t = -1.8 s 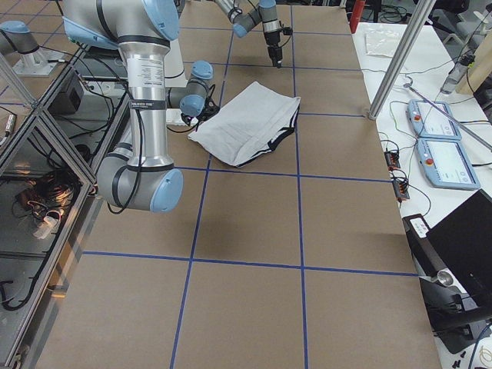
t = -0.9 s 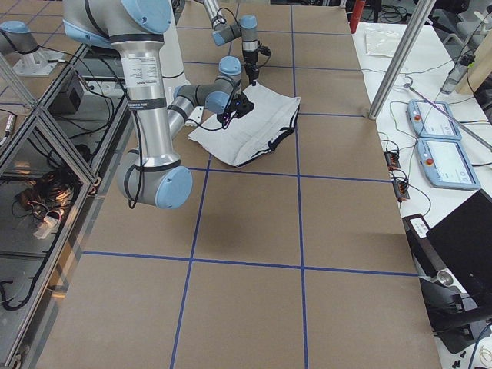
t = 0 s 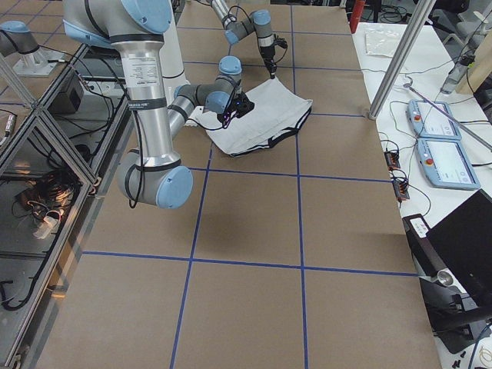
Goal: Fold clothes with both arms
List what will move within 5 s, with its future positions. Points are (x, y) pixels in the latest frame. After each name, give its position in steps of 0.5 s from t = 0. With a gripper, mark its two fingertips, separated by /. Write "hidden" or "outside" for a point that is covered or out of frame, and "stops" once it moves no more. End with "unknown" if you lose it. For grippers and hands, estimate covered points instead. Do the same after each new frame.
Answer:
light grey shirt with black trim: (255, 118) (269, 113) (282, 107) stops
robot's left gripper: (272, 79)/(272, 79) (306, 76)/(306, 76) (327, 79)/(327, 79) (325, 75)/(329, 77) (312, 68)/(316, 69) (308, 64)/(312, 65) (307, 63)/(311, 64) (307, 62)/(311, 63) (306, 61)/(310, 62) (304, 60)/(308, 61) (300, 57)/(304, 58)
robot's right gripper: (241, 114)/(226, 124) (243, 114)/(228, 124) (245, 113)/(230, 123) (253, 110)/(239, 121) (251, 108)/(242, 121) (241, 107)/(235, 120) (239, 111)/(235, 123) (242, 113)/(243, 124) (252, 120)/(255, 130) (255, 122)/(257, 133) (268, 112)/(270, 123)

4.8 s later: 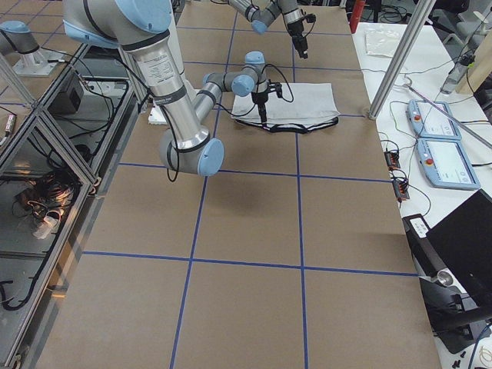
robot's right gripper: (262, 116)/(264, 127) (275, 110)/(278, 120) (282, 117)/(286, 126) (285, 128)/(290, 138) (285, 118)/(287, 129) (267, 103)/(260, 116) (251, 103)/(239, 114) (245, 108)/(232, 118) (245, 111)/(232, 121) (245, 112)/(233, 122) (242, 116)/(238, 118)

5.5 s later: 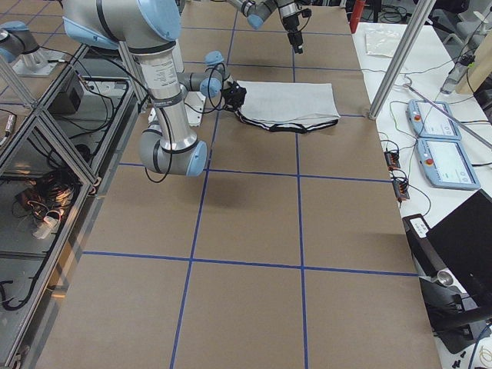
robot's left gripper: (297, 54)/(301, 54) (297, 54)/(301, 54) (286, 55)/(290, 55) (255, 68)/(261, 68) (238, 76)/(246, 77) (235, 81)/(243, 83) (234, 84)/(241, 86) (236, 86)/(237, 86) (234, 85)/(235, 86) (226, 86)/(226, 86) (221, 76)/(221, 76)
robot's right gripper: (241, 114)/(240, 114) (242, 110)/(241, 111) (240, 112)/(239, 113) (239, 112)/(239, 113) (239, 113)/(238, 114) (239, 113)/(238, 113) (239, 112)/(238, 113) (239, 112)/(238, 113) (239, 113)/(238, 114) (229, 112)/(228, 113) (227, 104)/(226, 105)

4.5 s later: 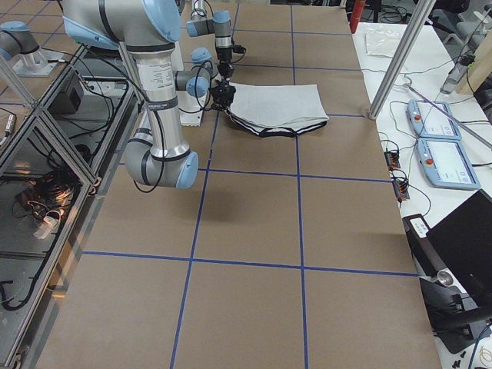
light grey shirt with black trim: (277, 108) (278, 109) (280, 109) (282, 110) (289, 109) stops
robot's left gripper: (225, 85)/(225, 85) (222, 75)/(222, 75) (253, 69)/(253, 69) (277, 70)/(277, 70) (294, 75)/(294, 75) (311, 75)/(314, 76) (314, 69)/(319, 70) (310, 50)/(310, 53) (304, 24)/(299, 29) (301, 3)/(296, 10) outside
robot's right gripper: (228, 112)/(228, 112) (228, 104)/(227, 105) (258, 104)/(257, 104) (289, 103)/(288, 103) (304, 103)/(303, 104) (324, 110)/(321, 114) (344, 117)/(339, 131) (342, 151)/(341, 168) (331, 186)/(332, 206) (320, 206)/(325, 229) (310, 207)/(315, 231)

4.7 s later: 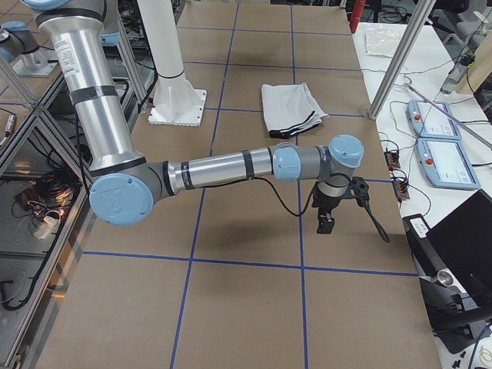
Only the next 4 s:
robot's left gripper: outside/(295, 6) outside stops
robot's right gripper: (316, 207)/(321, 231) (307, 206)/(313, 229) (304, 198)/(310, 220) (299, 194)/(305, 217) (298, 195)/(302, 218) (299, 198)/(301, 221) (295, 207)/(295, 231) (295, 209)/(295, 233) (298, 216)/(297, 240)

